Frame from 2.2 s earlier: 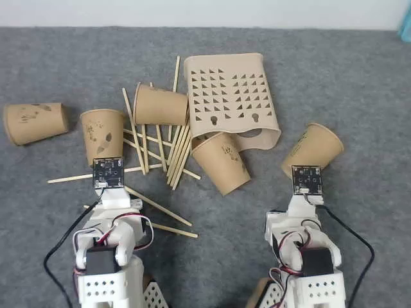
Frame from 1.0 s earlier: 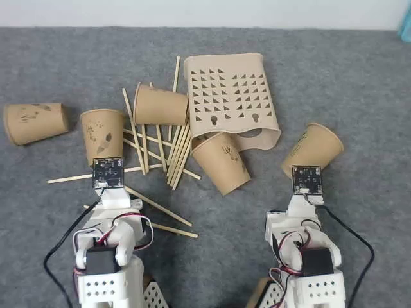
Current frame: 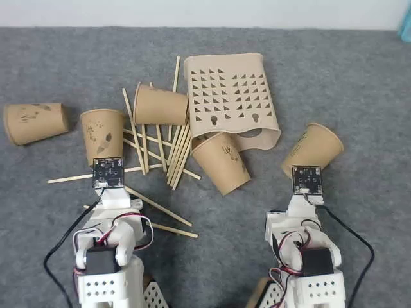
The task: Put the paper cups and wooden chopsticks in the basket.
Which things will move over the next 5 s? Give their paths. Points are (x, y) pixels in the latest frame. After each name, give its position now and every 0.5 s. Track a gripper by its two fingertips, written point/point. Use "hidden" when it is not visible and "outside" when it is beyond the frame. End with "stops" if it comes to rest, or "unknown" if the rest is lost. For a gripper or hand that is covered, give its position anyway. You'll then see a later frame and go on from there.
beige plastic basket: (232, 101) (232, 101) (232, 101) (232, 101) (232, 101) (232, 101) (232, 101) (234, 102) (236, 104) (239, 104) (243, 94)
brown paper cup: (221, 162) (221, 162) (221, 162) (221, 162) (221, 162) (221, 162) (221, 162) (232, 167) (246, 174) (256, 179) (249, 177)
left gripper: (116, 209)/(119, 209) (116, 209)/(119, 209) (103, 207)/(107, 206) (92, 194)/(97, 193) (91, 192)/(99, 189) (90, 194)/(102, 188) (89, 195)/(105, 188) (89, 196)/(106, 187) (89, 196)/(105, 187) (88, 196)/(105, 188) (87, 196)/(101, 189)
right gripper: (277, 211)/(282, 211) (276, 203)/(281, 203) (277, 160)/(282, 159) (267, 146)/(276, 144) (265, 143)/(276, 140) (265, 140)/(278, 137) (266, 137)/(280, 133) (271, 127)/(283, 125) (278, 116)/(286, 115) (285, 102)/(289, 102) (288, 78)/(293, 80)

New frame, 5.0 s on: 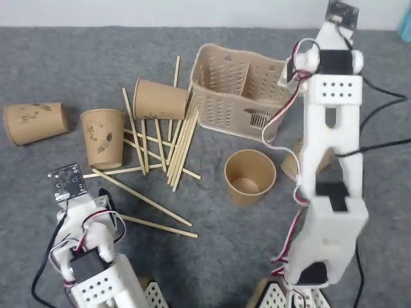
brown paper cup: (249, 177) (249, 177) (249, 177) (249, 177) (249, 177) (249, 176) (255, 126) (272, 65) (281, 55) (278, 66) (273, 73)
right gripper: (288, 78)/(293, 80) (290, 72)/(296, 74) (296, 86)/(309, 90) (286, 142)/(301, 143) (264, 172)/(279, 169) (268, 171)/(274, 170) (278, 125)/(283, 125) (293, 70)/(298, 71) (299, 58)/(304, 59) (304, 75)/(311, 76) (315, 95)/(324, 98)

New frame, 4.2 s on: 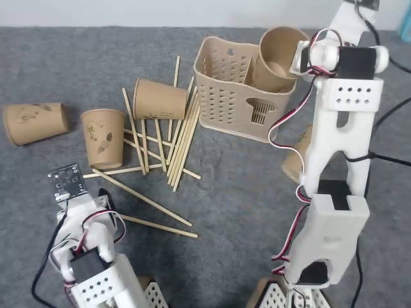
brown paper cup: (281, 62) (276, 69) (271, 75) (268, 80) stops
brown paper cup: (313, 153) (313, 153) (313, 153) (313, 153) (313, 154) (312, 155) (299, 171) (287, 190) (285, 200) (284, 198) (284, 193)
left gripper: (87, 196)/(101, 189) (87, 196)/(101, 189) (87, 196)/(101, 189) (87, 196)/(101, 189) (87, 196)/(100, 190) (87, 196)/(93, 194) stops
right gripper: (298, 62)/(303, 64) (309, 83)/(316, 85) (319, 103)/(329, 106) (328, 118)/(339, 123) (333, 124)/(342, 130) (327, 131)/(333, 135) (309, 149)/(314, 151) (295, 169)/(301, 170) (296, 183)/(307, 185) (299, 192)/(312, 194) (300, 190)/(307, 191)

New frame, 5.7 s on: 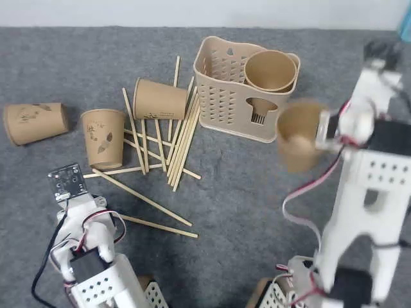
brown paper cup: (303, 135) (299, 62) (278, 42) (275, 52) (273, 60) (270, 69) (269, 74) stops
right gripper: (322, 133)/(326, 134) (317, 63)/(321, 64) (296, 46)/(300, 47) (290, 53)/(295, 54) (286, 58)/(290, 59) (281, 63)/(286, 64) (276, 69)/(281, 70) (274, 76)/(279, 77) (273, 83)/(278, 84) (283, 95)/(287, 96) (308, 110)/(313, 110)

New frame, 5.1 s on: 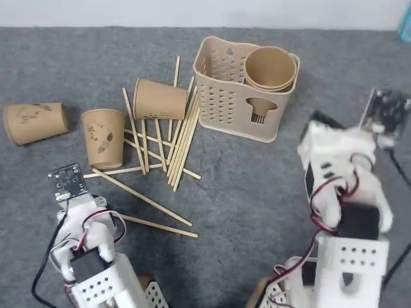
brown paper cup: (35, 123) (35, 123) (35, 123) (35, 123) (35, 123) (36, 122) (43, 119) (56, 113) (66, 109) (65, 113) (57, 118)
left gripper: (87, 196)/(92, 195) (58, 190)/(63, 187) (29, 184)/(35, 179) (12, 180)/(18, 174) outside (10, 132)/(16, 121) (24, 123)/(28, 119) (39, 116)/(42, 113) (53, 108)/(57, 104) (60, 106)/(64, 103) (60, 107)/(64, 105)
right gripper: (313, 113)/(318, 113) (309, 134)/(314, 133) (305, 154)/(310, 153) (303, 167)/(308, 166) (303, 167)/(308, 166) (298, 169)/(303, 168) (291, 173)/(295, 172) stops

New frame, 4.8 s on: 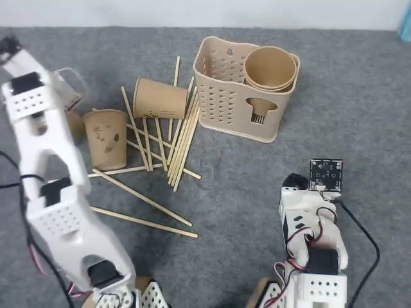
brown paper cup: (61, 119) (50, 116) (40, 114) (131, 87) (212, 48) (257, 38) (258, 44) (260, 52) (268, 67) (270, 71) (270, 73)
left gripper: (61, 107)/(65, 104) (59, 108)/(64, 106) (58, 109)/(62, 107) (152, 76)/(156, 76) (235, 42)/(239, 43) (282, 34)/(286, 36) (280, 43)/(284, 44) (277, 50)/(286, 52) (274, 49)/(305, 56) (271, 61)/(286, 64) (268, 79)/(275, 80)

